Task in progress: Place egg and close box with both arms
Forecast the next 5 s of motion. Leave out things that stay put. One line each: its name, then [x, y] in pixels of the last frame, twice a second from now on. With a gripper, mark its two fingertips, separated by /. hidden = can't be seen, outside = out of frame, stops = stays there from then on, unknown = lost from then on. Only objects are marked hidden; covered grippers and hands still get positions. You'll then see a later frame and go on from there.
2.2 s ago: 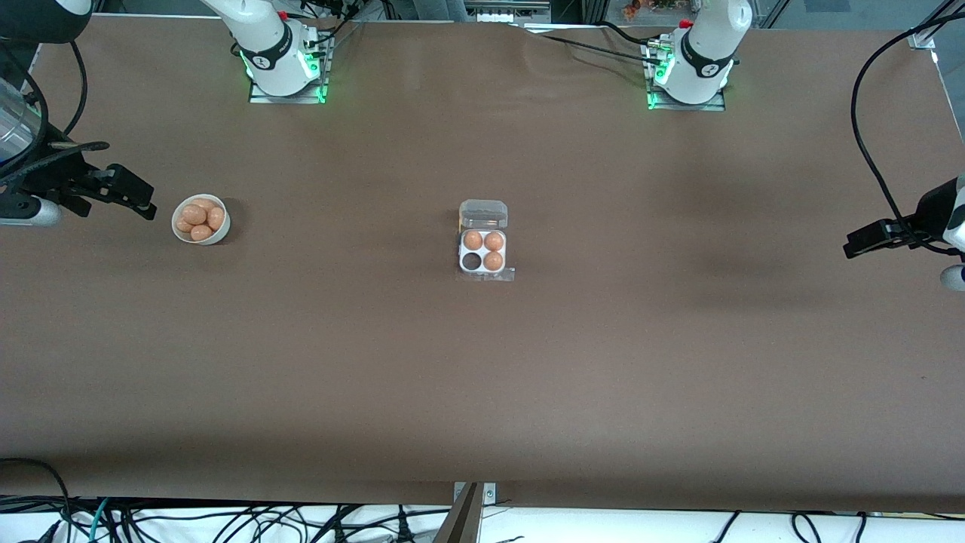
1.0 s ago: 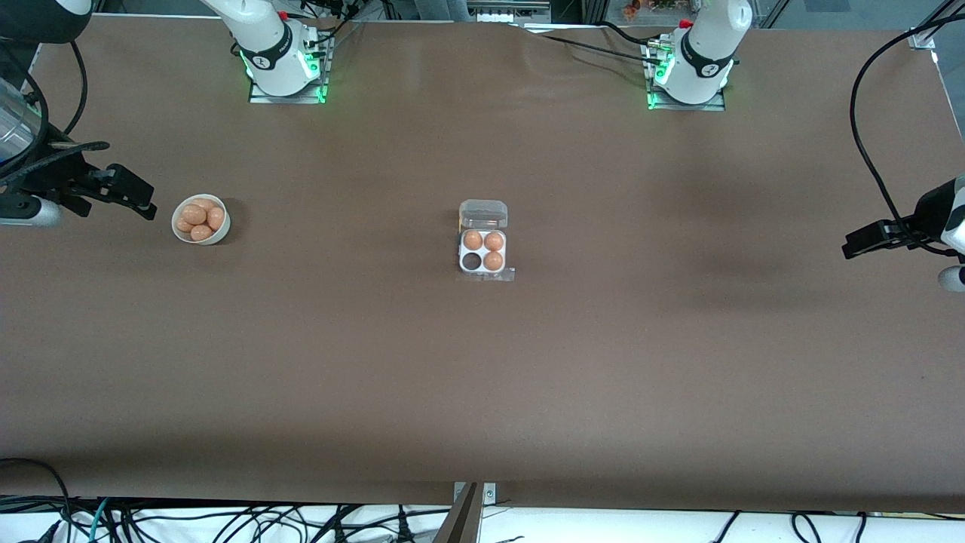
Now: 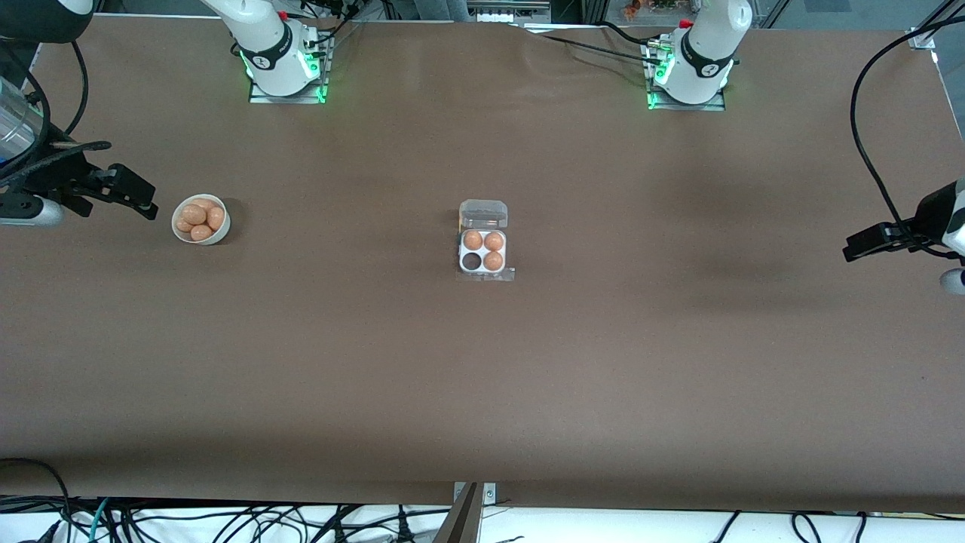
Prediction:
robot's right gripper: [92, 211]/[152, 214] [92, 211]/[152, 214] [92, 211]/[152, 214] [104, 215]/[163, 218] [128, 212]/[183, 216] [142, 206]/[190, 209] [146, 213]/[189, 213] [162, 221]/[203, 219] [167, 220]/[207, 217] [175, 217]/[209, 215] [183, 218]/[206, 216]

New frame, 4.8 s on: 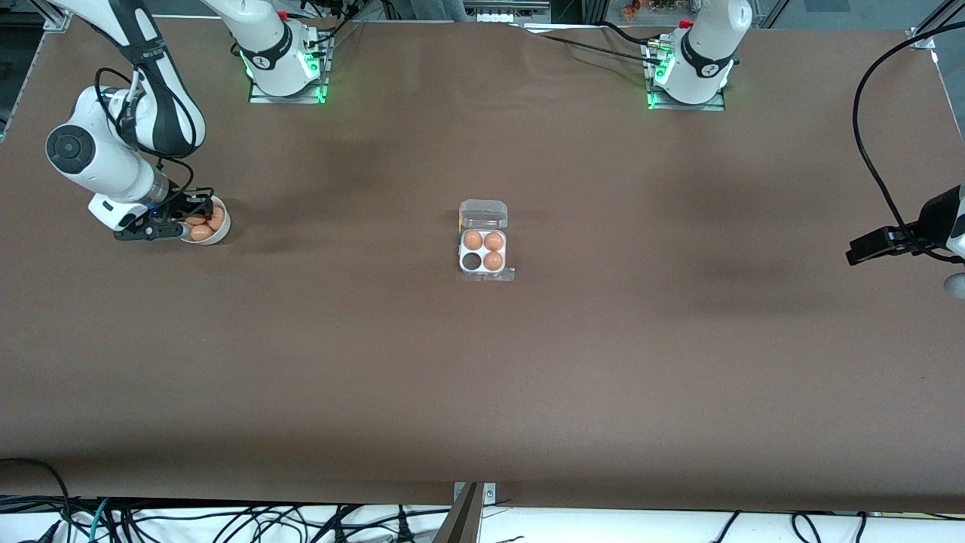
robot's left gripper: [851, 259]/[910, 249] [851, 259]/[909, 249] [850, 259]/[908, 249] [849, 259]/[907, 249] [848, 259]/[906, 250] [848, 259]/[906, 250] [845, 259]/[904, 250] [830, 258]/[889, 251] [817, 258]/[876, 252] [812, 258]/[871, 253] [801, 259]/[859, 255]
robot's right gripper: [182, 217]/[207, 216] [185, 218]/[205, 217] [183, 218]/[203, 216] [187, 223]/[208, 221] [212, 237]/[235, 235] [296, 252]/[318, 252] [384, 258]/[405, 262] [441, 253]/[461, 259] [458, 254]/[477, 259] [463, 250]/[482, 255] [456, 249]/[486, 256]

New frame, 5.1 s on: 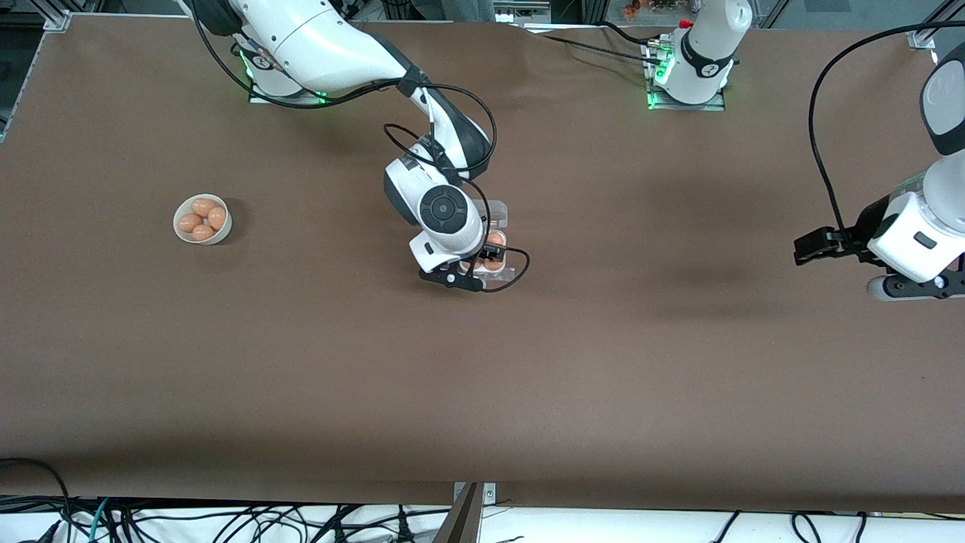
robot's left gripper: [798, 259]/[857, 255] [731, 236]/[783, 239] [658, 208]/[677, 210] [592, 182]/[595, 182] [554, 173]/[555, 173] [511, 173]/[512, 173] [487, 177]/[488, 177] [481, 176]/[482, 176] [484, 189]/[485, 189] [485, 207]/[486, 207] [508, 244]/[513, 243]
robot's right gripper: [454, 249]/[488, 257] [438, 265]/[476, 276] [368, 290]/[408, 306] [321, 297]/[364, 311] [239, 295]/[288, 301] [138, 220]/[191, 230] [98, 198]/[156, 203] stops

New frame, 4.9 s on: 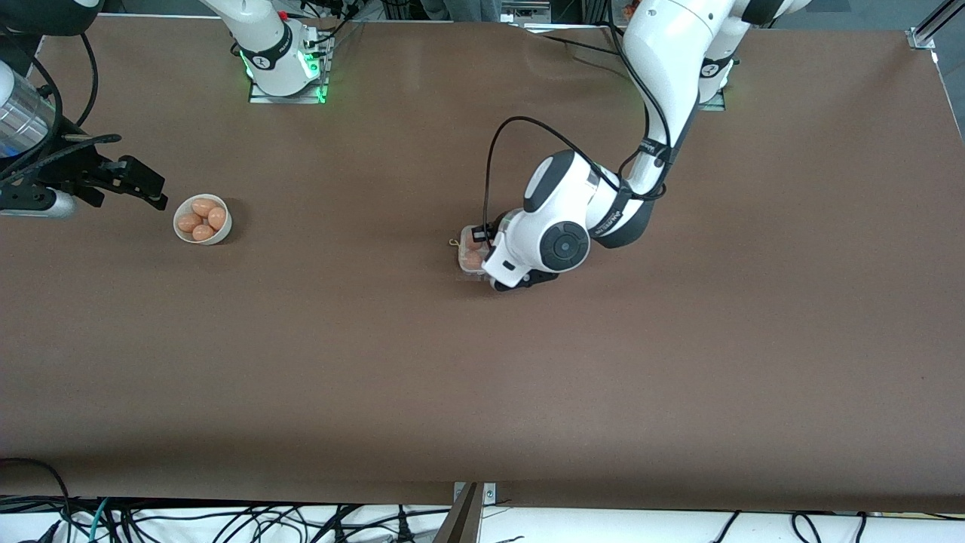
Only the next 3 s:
robot's left gripper: [491, 227]/[494, 227] [573, 276]/[599, 272] [675, 312]/[728, 304] [733, 320]/[790, 311] [836, 284]/[900, 277] [866, 249]/[928, 239] [867, 227]/[928, 217]

